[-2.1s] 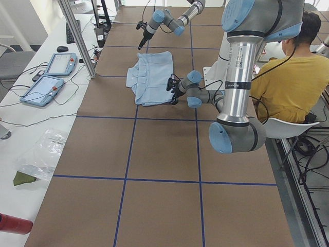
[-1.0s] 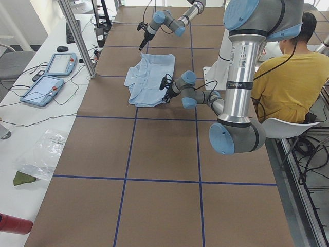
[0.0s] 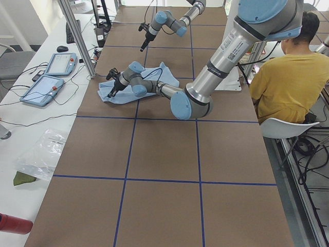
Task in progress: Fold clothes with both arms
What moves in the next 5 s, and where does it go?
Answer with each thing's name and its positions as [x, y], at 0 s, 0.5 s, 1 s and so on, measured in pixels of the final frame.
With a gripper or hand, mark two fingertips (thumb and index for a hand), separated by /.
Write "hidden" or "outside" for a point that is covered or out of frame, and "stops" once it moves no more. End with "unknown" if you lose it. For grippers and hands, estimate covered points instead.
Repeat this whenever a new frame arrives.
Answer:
robot's left gripper: [109, 97]/[109, 97] [101, 93]/[101, 93] [105, 100]/[110, 92] [108, 103]/[114, 94] [111, 104]/[117, 95] stops
robot's right gripper: [141, 52]/[145, 47] [142, 53]/[145, 48] [140, 59]/[145, 54] [138, 68]/[144, 63] [140, 68]/[145, 64] [142, 69]/[146, 65] [143, 70]/[147, 66] [144, 68]/[145, 68] [143, 68]/[143, 68] [141, 68]/[141, 68] [140, 68]/[141, 67]

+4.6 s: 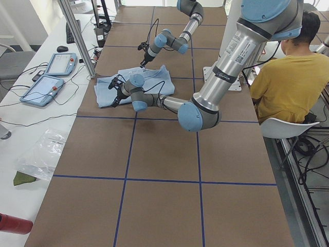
light blue shirt: [135, 86] [135, 86] [135, 86] [135, 86] [135, 86] [135, 86] [136, 85] [139, 81] [144, 74] stops
robot's left gripper: [112, 105]/[118, 96] [113, 106]/[119, 97] [113, 106]/[119, 97] [113, 106]/[119, 97] [113, 106]/[119, 97] [113, 106]/[119, 97] [113, 107]/[119, 97] [114, 106]/[120, 97] [115, 105]/[121, 96] [116, 104]/[122, 94] [117, 99]/[123, 89]
robot's right gripper: [141, 68]/[141, 68] [140, 68]/[142, 67] [140, 69]/[142, 67] [141, 69]/[143, 67] [141, 70]/[144, 67] [141, 70]/[143, 67] [142, 69]/[142, 68] [149, 62]/[149, 61] [156, 56]/[156, 56] [156, 56]/[157, 54] [153, 57]/[158, 51]

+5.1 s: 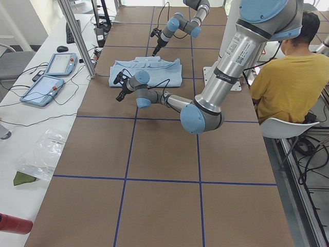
robot's left gripper: [119, 99]/[124, 89] [125, 102]/[133, 92] [126, 97]/[134, 88] stops
robot's right gripper: [154, 57]/[158, 51] [161, 61]/[164, 54] [170, 67]/[171, 59] [173, 67]/[171, 59] [171, 65]/[169, 57] [170, 61]/[169, 53] [168, 57]/[167, 50] [164, 65]/[163, 60] [171, 69]/[170, 65] [174, 65]/[173, 64] [173, 64]/[173, 64]

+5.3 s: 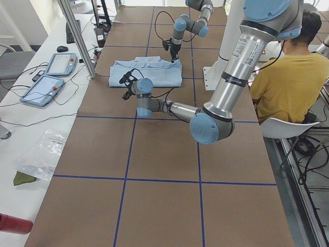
robot's left gripper: [125, 96]/[134, 86] [125, 96]/[133, 86] [125, 96]/[133, 86] [125, 96]/[133, 86] [126, 98]/[134, 89] [126, 100]/[135, 90] [127, 102]/[135, 92] [128, 97]/[137, 88] [135, 85]/[143, 74] [145, 85]/[151, 74] [165, 85]/[167, 75]
robot's right gripper: [172, 63]/[172, 63] [172, 66]/[171, 64] [172, 67]/[171, 64] [171, 65]/[171, 65] [170, 55]/[170, 55] [172, 52]/[172, 52] [170, 52]/[171, 51] [161, 43]/[164, 38] [160, 37]/[162, 32] stops

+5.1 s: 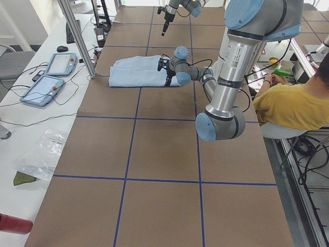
hand on the left: [272, 76]/[270, 73] [268, 80]/[267, 77] [265, 84]/[263, 81] [262, 88]/[260, 84] [263, 88]/[260, 85] stops
hand on the right: [274, 79]/[272, 75] [276, 79]/[274, 76] [277, 80]/[276, 76] [278, 81]/[276, 77] [275, 82]/[274, 79] [273, 83]/[271, 80] [271, 84]/[268, 81] [271, 83]/[269, 81] stops
robot's left gripper: [169, 86]/[170, 76] [175, 88]/[176, 79] [176, 88]/[176, 80] [178, 88]/[178, 80] [179, 86]/[179, 80] [178, 83]/[178, 82] stops
robot's right gripper: [162, 37]/[164, 33] [162, 37]/[164, 33] [162, 36]/[163, 33] [162, 37]/[163, 33] [162, 37]/[163, 33] [162, 37]/[163, 33] [167, 46]/[171, 43] [174, 57]/[181, 54] [177, 63]/[183, 61] [177, 65]/[182, 63] [177, 67]/[182, 65]

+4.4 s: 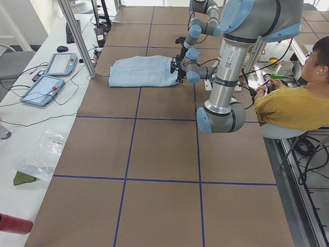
light blue shirt: [146, 72] [146, 72] [146, 72] [146, 72] [146, 71] [146, 71] [153, 72] [160, 73] [155, 73] [152, 73] [149, 74]
robot's left gripper: [177, 81]/[177, 81] [177, 81]/[177, 81] [177, 81]/[177, 81] [177, 81]/[177, 80] [177, 78]/[177, 78] [183, 68]/[183, 68] [195, 59]/[195, 59] [184, 60]/[184, 60] [159, 63]/[159, 63] [140, 68]/[140, 68] [131, 76]/[131, 76]
robot's right gripper: [177, 65]/[182, 63] [177, 67]/[182, 65] [178, 67]/[182, 66] [180, 67]/[180, 67] [178, 65]/[178, 65] [181, 57]/[181, 57] [189, 47]/[189, 47] [177, 47]/[177, 47] [158, 51]/[158, 51] [143, 56]/[143, 56] [137, 60]/[137, 60]

